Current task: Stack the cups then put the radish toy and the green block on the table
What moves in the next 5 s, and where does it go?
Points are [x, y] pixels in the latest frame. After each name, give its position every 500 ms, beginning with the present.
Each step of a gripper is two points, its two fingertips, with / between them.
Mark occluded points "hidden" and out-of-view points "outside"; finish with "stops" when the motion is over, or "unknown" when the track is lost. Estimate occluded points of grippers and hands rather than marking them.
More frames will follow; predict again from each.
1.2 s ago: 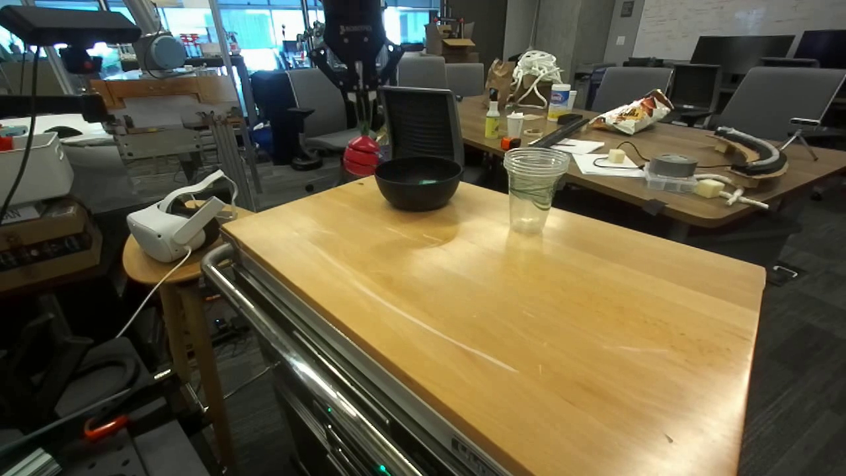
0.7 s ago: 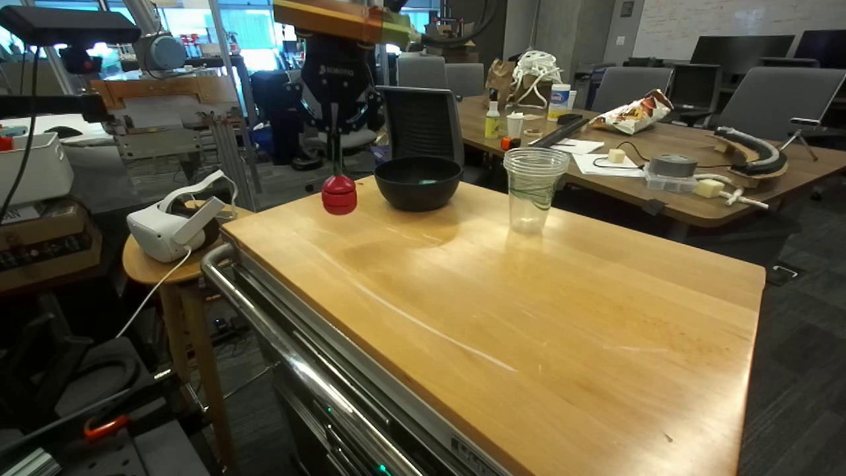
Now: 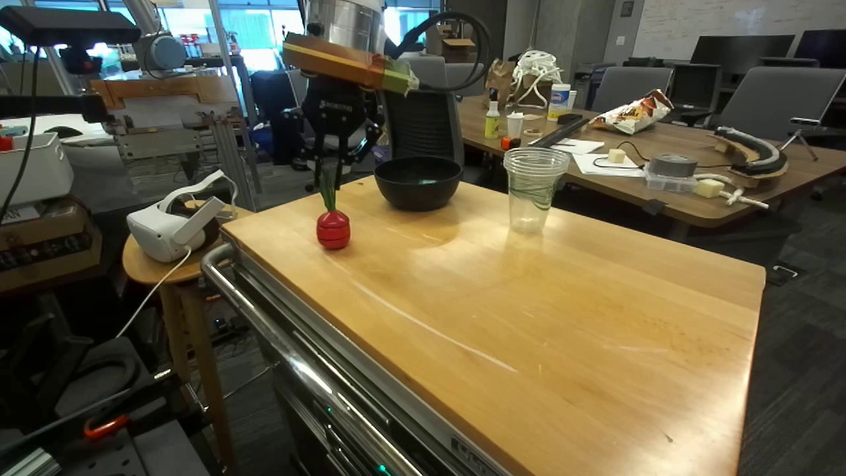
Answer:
green block: [427, 189] [427, 189] [427, 189] [427, 189] [427, 189] [427, 189] [427, 189] [425, 179] [422, 157] [397, 140] [332, 165]
gripper: [334, 189]/[317, 187] [383, 108]/[336, 114] [434, 97]/[389, 111] [444, 120]/[400, 132] [445, 155]/[401, 165] [451, 178]/[407, 185] [446, 181]/[403, 187] [447, 188]/[415, 192] [444, 185]/[425, 188] [410, 134]/[389, 139] [339, 166]/[317, 171]

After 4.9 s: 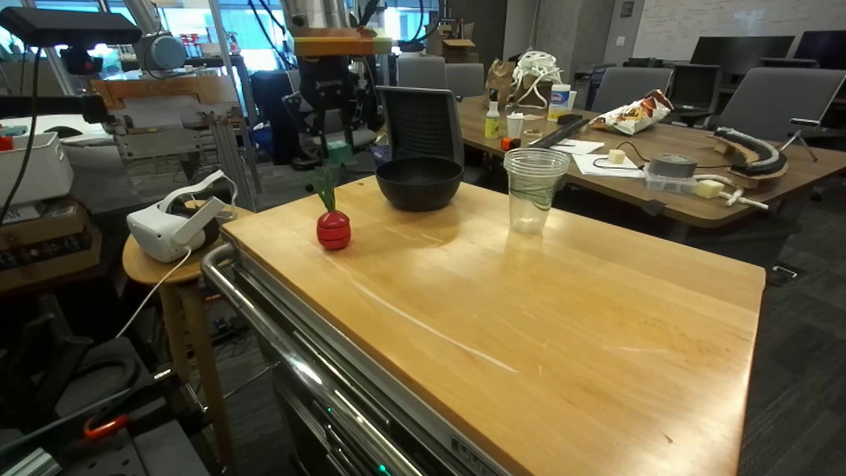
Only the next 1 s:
green block: [338, 152] [316, 202] [313, 215]
gripper: [350, 154]/[328, 157] [328, 202]/[306, 208] [328, 201]/[294, 215]

